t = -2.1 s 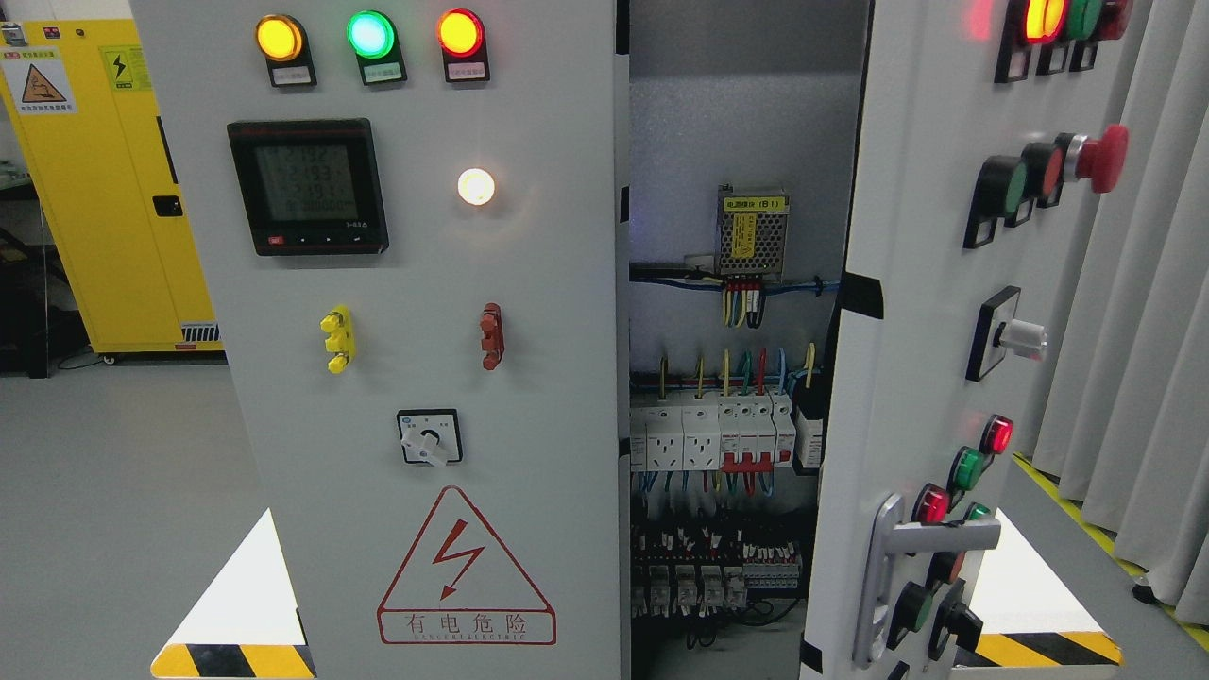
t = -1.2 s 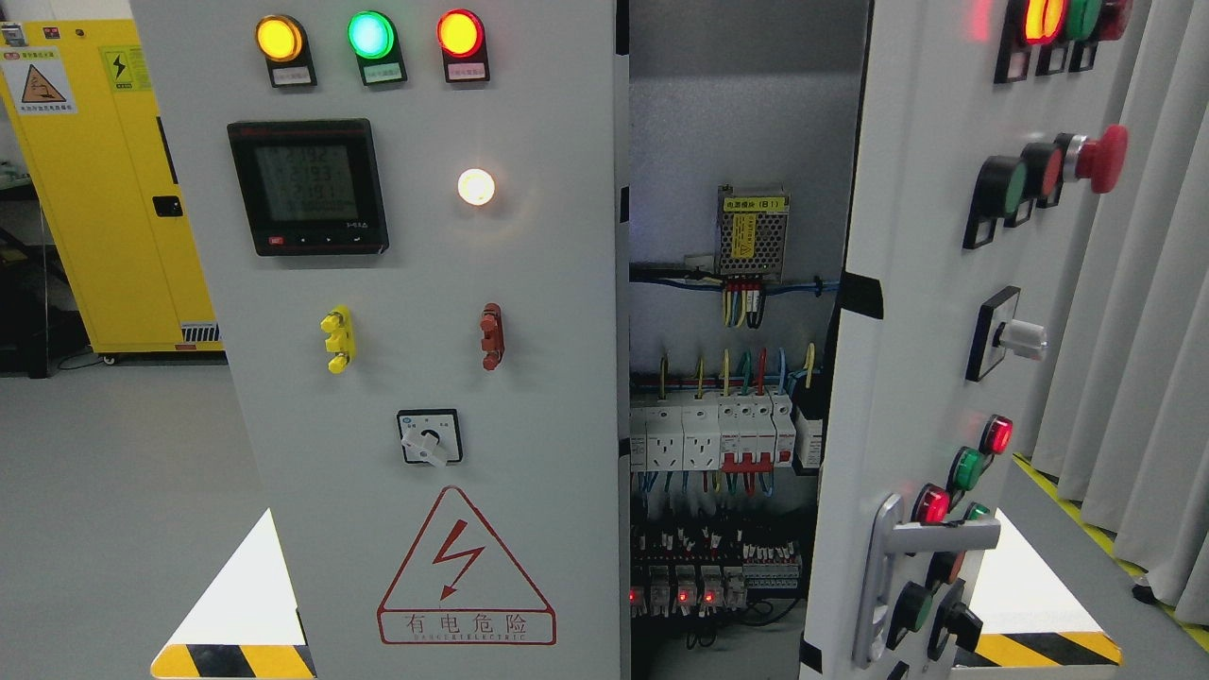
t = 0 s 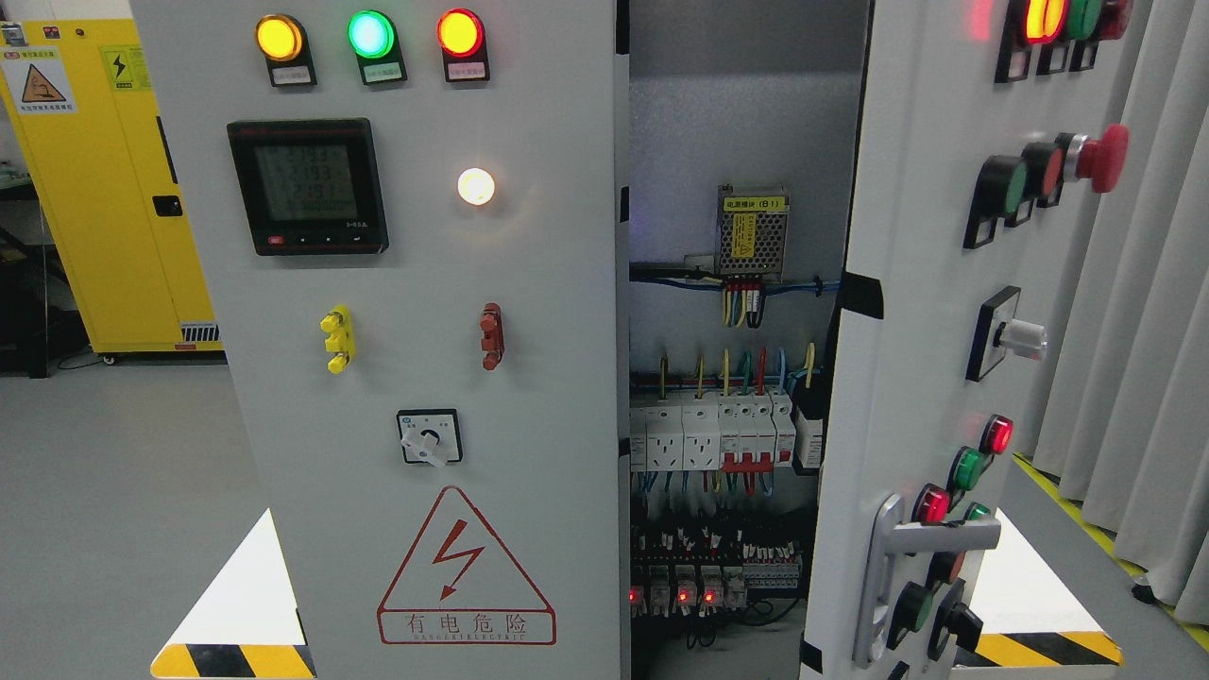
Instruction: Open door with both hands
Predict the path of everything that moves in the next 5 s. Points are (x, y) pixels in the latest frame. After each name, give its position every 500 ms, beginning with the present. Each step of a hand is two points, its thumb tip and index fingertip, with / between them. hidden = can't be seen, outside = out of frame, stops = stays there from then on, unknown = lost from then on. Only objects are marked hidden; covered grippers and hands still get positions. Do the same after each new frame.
grey cabinet door with push buttons and handle: (960, 329) (960, 329) (960, 329) (960, 329) (960, 329) (960, 329) (960, 329) (960, 329) (976, 331) (1018, 337) (1061, 344)
left robot hand: outside outside outside (464, 551)/(588, 531) (489, 429)/(619, 403) (532, 335)/(672, 302) (614, 294)/(762, 265) (710, 281)/(853, 265) (791, 281)/(928, 271) (849, 284)/(994, 278) (907, 287)/(1060, 285)

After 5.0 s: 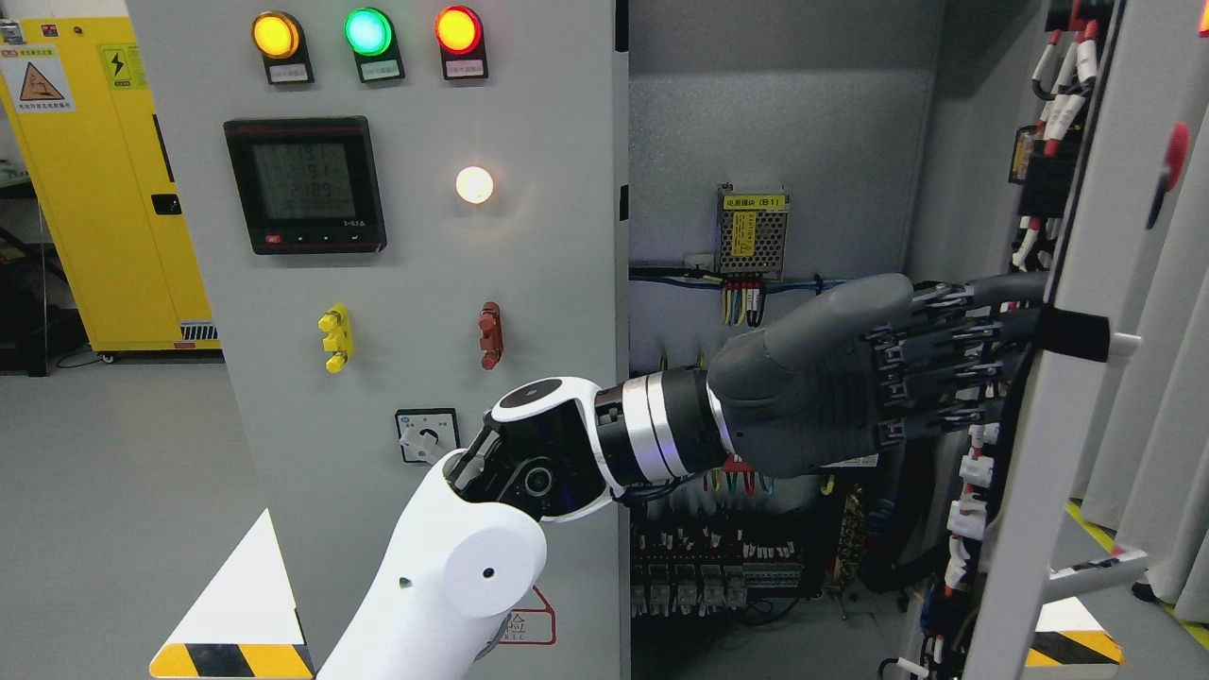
grey cabinet door with push buttons and handle: (1062, 344) (1107, 351) (1116, 354) stops
left robot hand: (909, 287)/(1062, 285) (1018, 306)/(1167, 295) (1116, 274)/(1207, 266) (1207, 296)/(1207, 291) (1207, 309)/(1207, 306) (1207, 322)/(1207, 322) (1107, 391)/(1131, 389) (934, 500)/(999, 493) (760, 610)/(866, 597) outside outside

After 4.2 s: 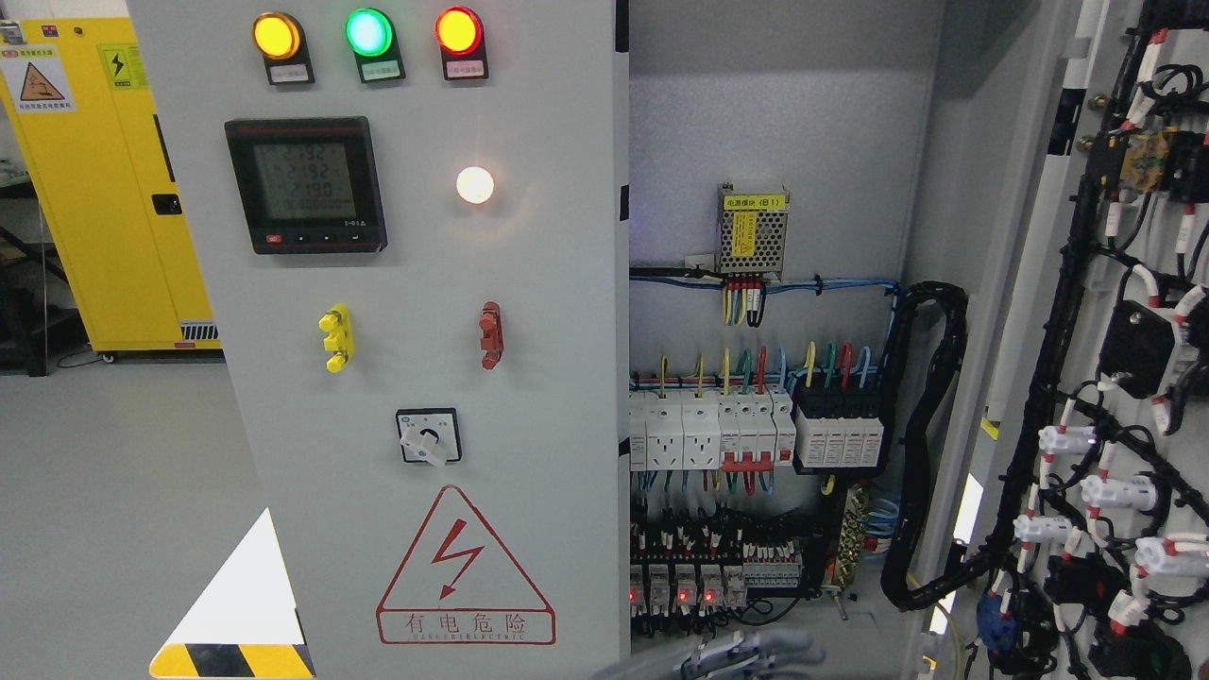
right robot hand: outside outside outside outside outside outside outside outside outside (705, 678)/(739, 614) (695, 651)/(729, 552)

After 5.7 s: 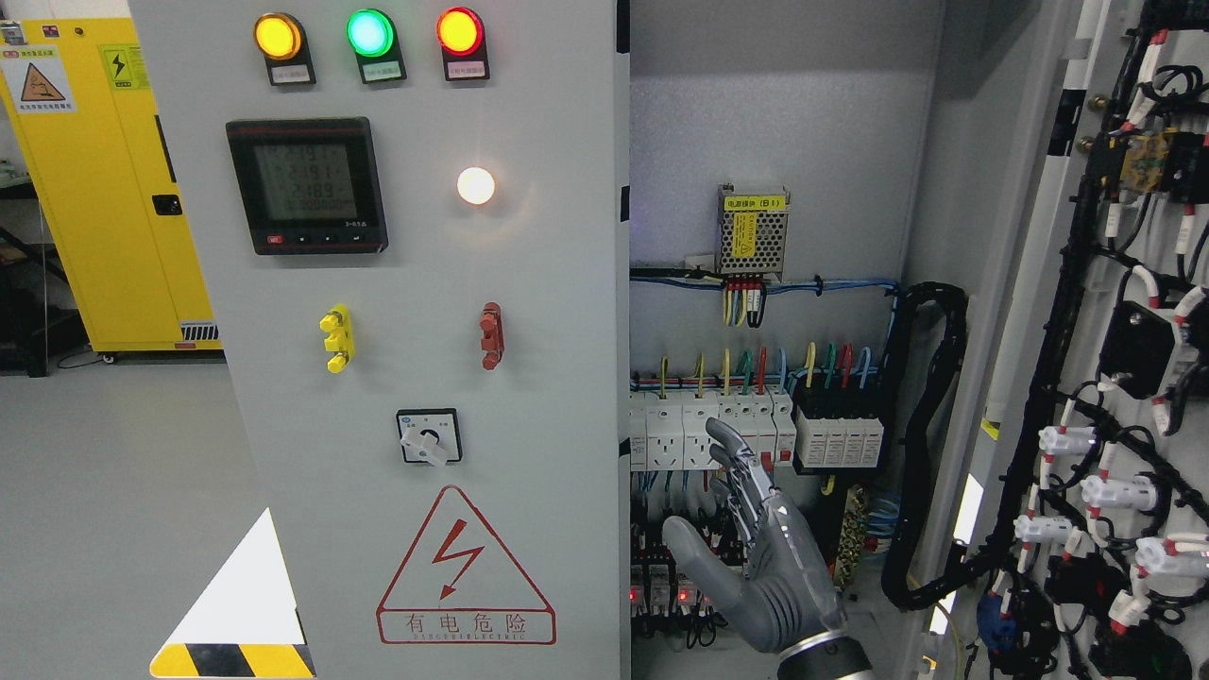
right robot hand: (671, 523)/(708, 423) (637, 474)/(663, 384) (654, 447)/(675, 370) (664, 424)/(678, 357) (662, 405)/(668, 344) (649, 387)/(647, 331) (640, 377)/(625, 322) (639, 374)/(609, 321) (644, 371)/(598, 324) (647, 371)/(592, 328) (649, 373)/(588, 332)

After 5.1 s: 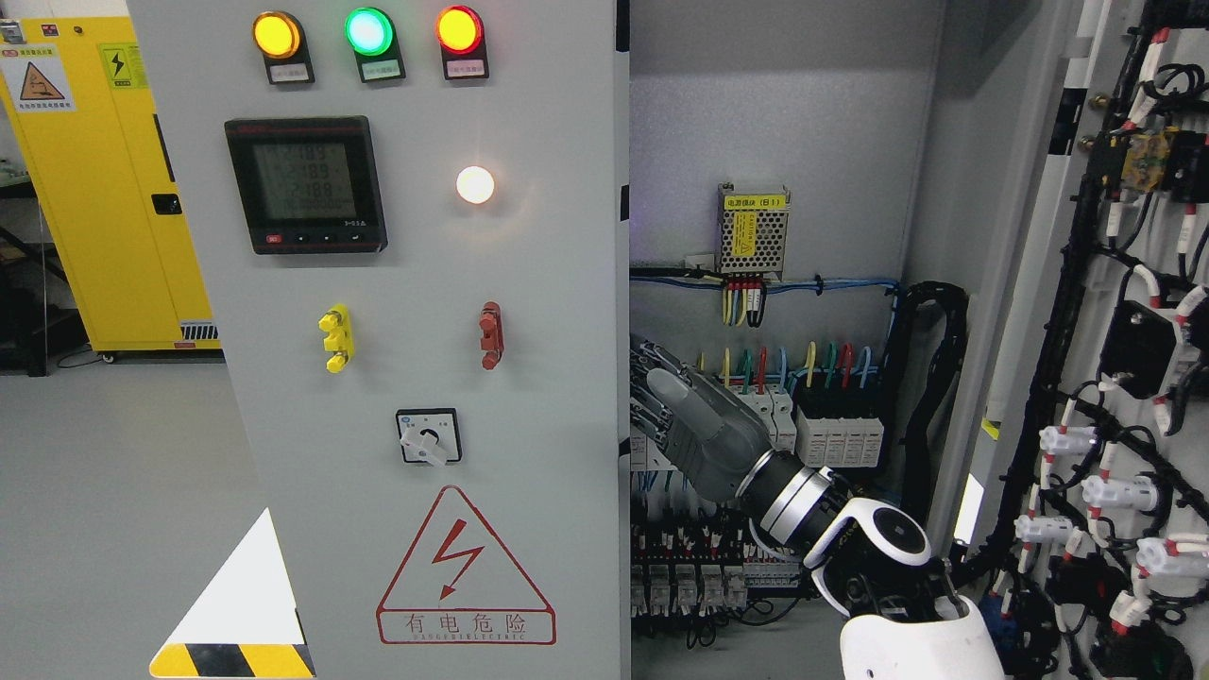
grey cabinet door with meter and warning sign: (419, 329) (414, 331) (404, 334) (301, 343) (183, 350) (121, 355) (121, 355) (121, 355) (117, 355) (109, 355) (102, 355)
right robot hand: (650, 374)/(587, 332) (648, 379)/(584, 335) (646, 382)/(582, 336) (649, 399)/(576, 346) (629, 452)/(548, 388) (548, 572)/(461, 496) (476, 674)/(383, 591) outside outside outside outside

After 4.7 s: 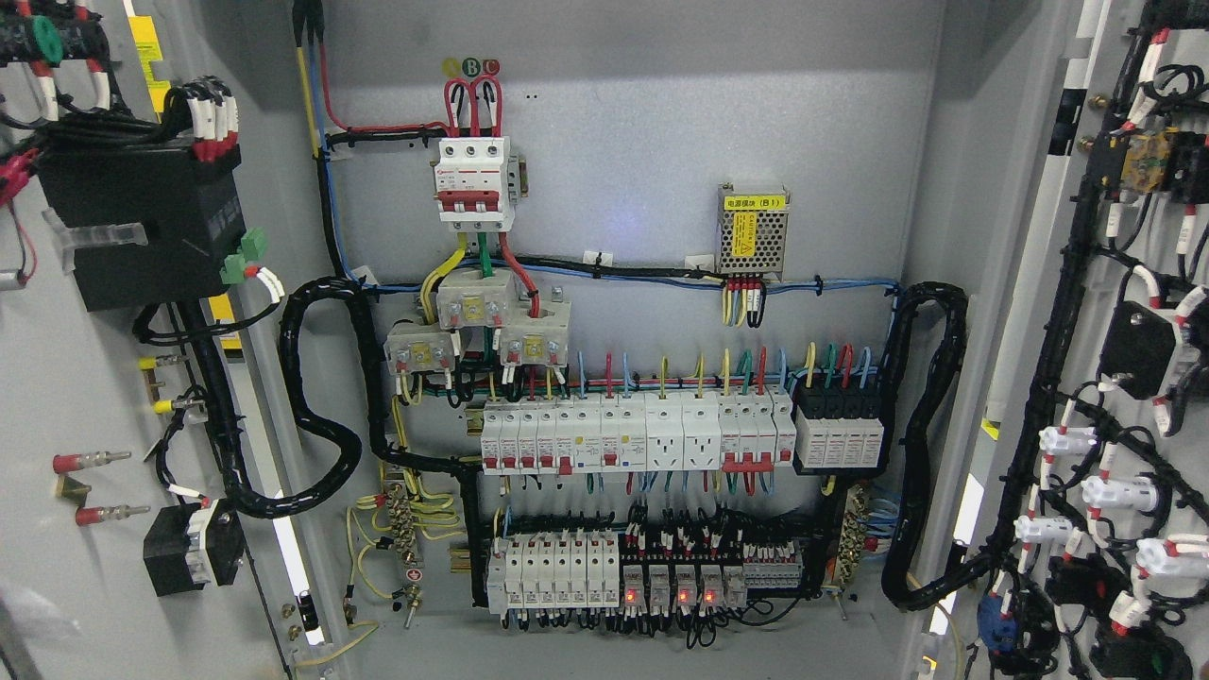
right robot hand: outside outside outside outside outside (520, 678)/(438, 642) (617, 678)/(554, 663) outside outside outside outside

